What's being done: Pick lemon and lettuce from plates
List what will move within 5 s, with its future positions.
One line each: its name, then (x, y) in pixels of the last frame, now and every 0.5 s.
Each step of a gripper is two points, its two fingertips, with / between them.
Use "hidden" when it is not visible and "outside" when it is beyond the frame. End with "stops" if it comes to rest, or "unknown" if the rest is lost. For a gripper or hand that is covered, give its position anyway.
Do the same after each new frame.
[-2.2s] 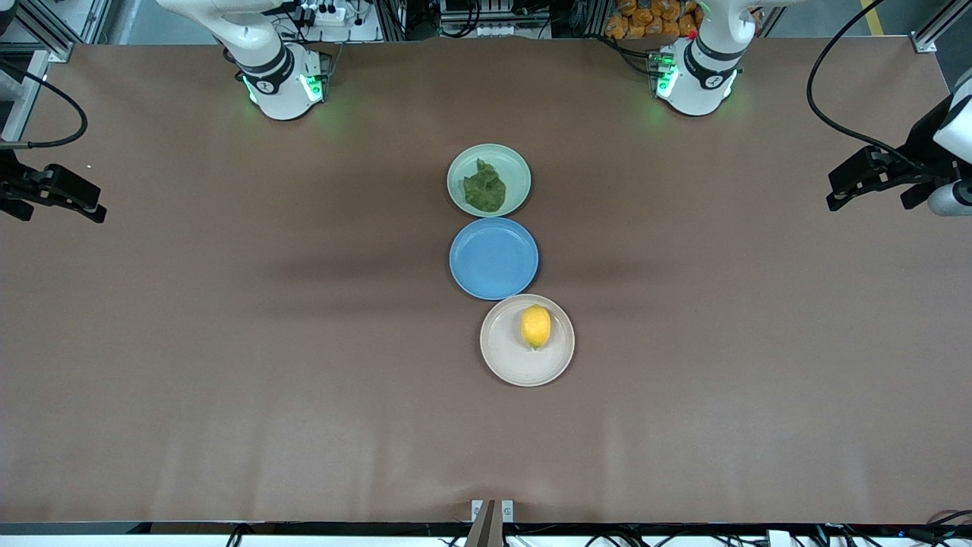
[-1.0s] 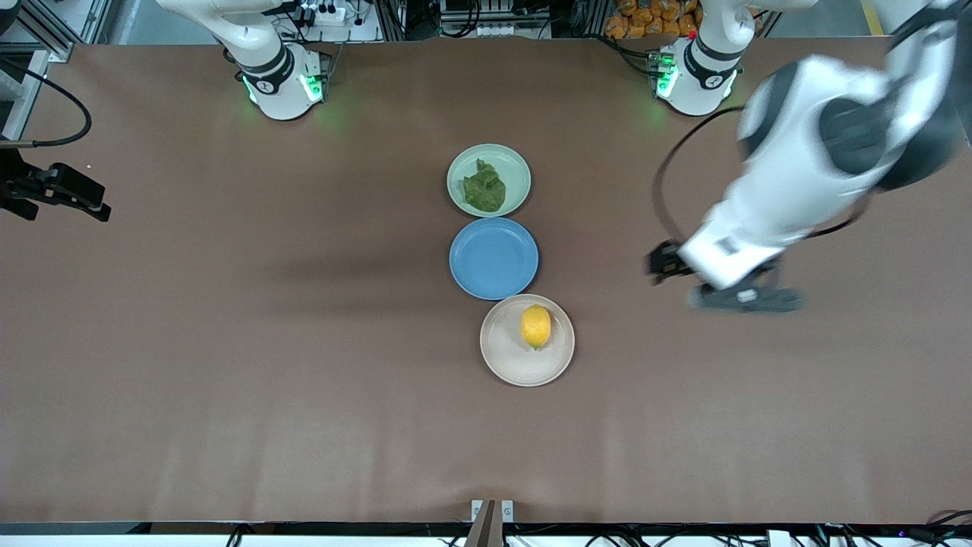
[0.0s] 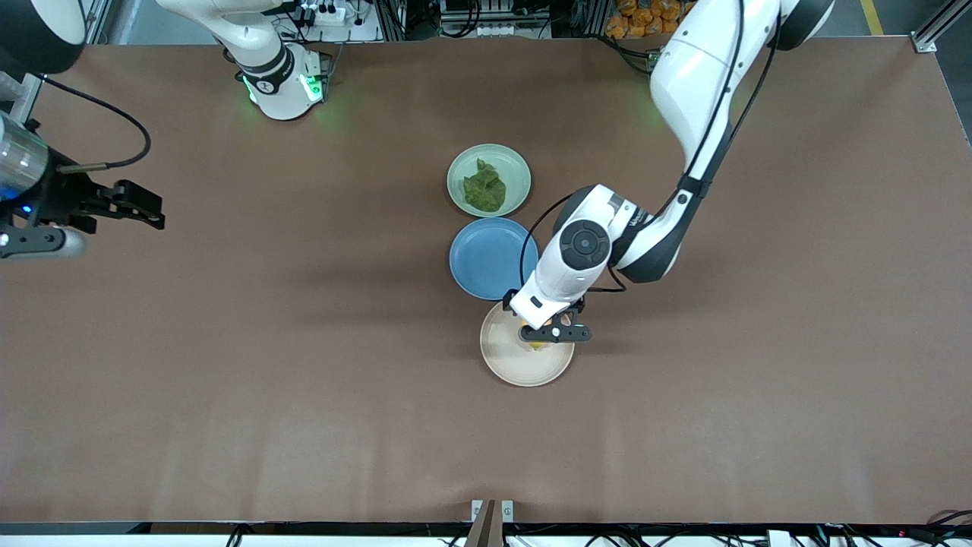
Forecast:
yellow lemon: (535, 325) (535, 325) (535, 325) (535, 325) hidden hidden (653, 348) (700, 352) (702, 348) stops
robot's left gripper: (516, 310)/(557, 311) (512, 316)/(551, 315) (521, 321)/(549, 320) (524, 323)/(550, 322) (526, 326)/(552, 325) (547, 327)/(575, 325) (641, 344)/(671, 344) (695, 349)/(722, 349) (692, 346)/(718, 346) (697, 353)/(740, 351) (745, 334)/(799, 333)
robot's right gripper: (98, 227)/(160, 223) (164, 242)/(222, 241) (268, 245)/(319, 250) (358, 227)/(402, 237) (413, 209)/(452, 220) (443, 200)/(478, 211) (457, 186)/(491, 197) (463, 180)/(497, 192) (469, 185)/(494, 193) (484, 192)/(488, 193) (482, 196)/(484, 196)

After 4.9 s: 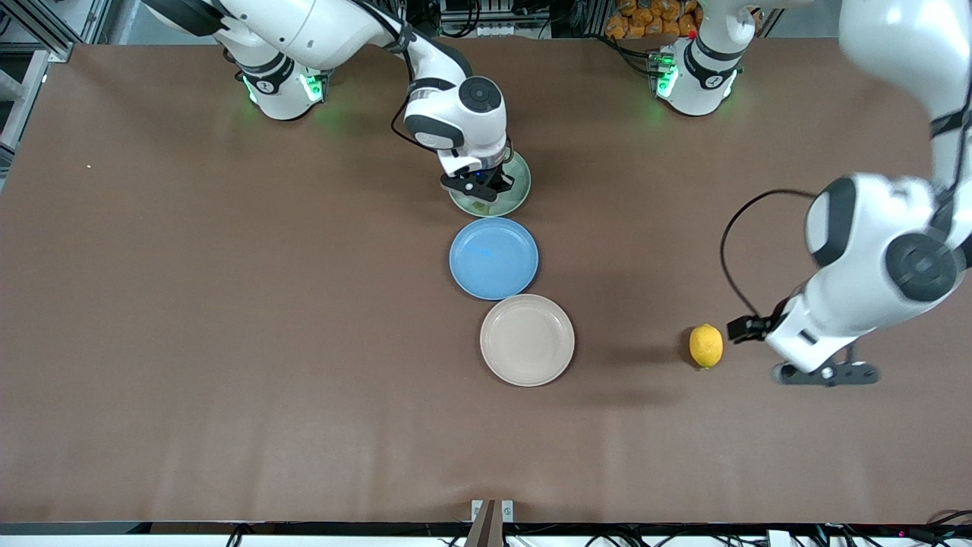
green lettuce leaf: (483, 187) (452, 208) (402, 235) (325, 271) (258, 287) (231, 285) (232, 283) (242, 285) (256, 289) stops
robot's left gripper: (738, 338)/(791, 338) (788, 296)/(851, 293) (823, 264)/(890, 259) (823, 243)/(888, 238) (829, 237)/(894, 231) stops
robot's right gripper: (485, 194)/(486, 195) (452, 219)/(454, 220) (406, 245)/(408, 246) (332, 279)/(333, 279) (259, 289)/(261, 289) (229, 283)/(231, 283) (232, 278)/(234, 279) (226, 280)/(242, 282) (204, 284)/(245, 291) (190, 292)/(234, 300) (186, 293)/(230, 303)

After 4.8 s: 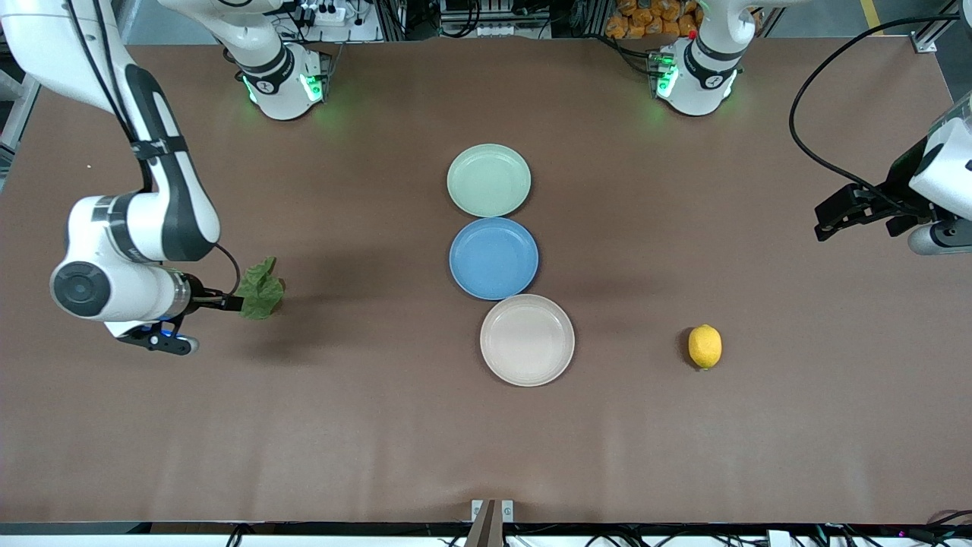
robot's right gripper: (190, 290)/(234, 301) (171, 294)/(218, 301) (132, 276)/(186, 275) (82, 254)/(143, 253) (37, 217)/(105, 219) (37, 215)/(105, 217) (39, 214)/(107, 215) (28, 206)/(98, 208) stops

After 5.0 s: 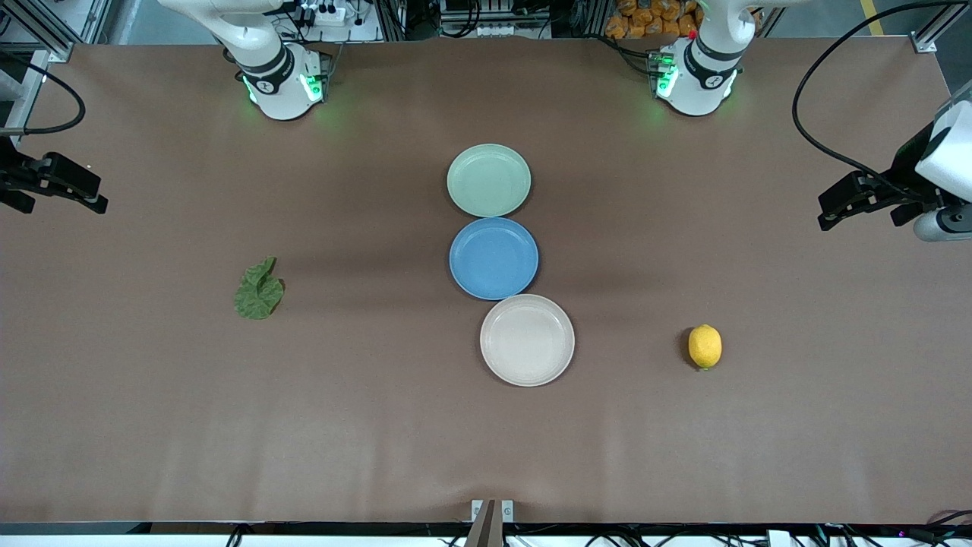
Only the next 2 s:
robot's left gripper: (825, 225)/(891, 220) (824, 225)/(890, 220) (817, 227)/(882, 223) (806, 231)/(870, 228) (806, 231)/(870, 228)

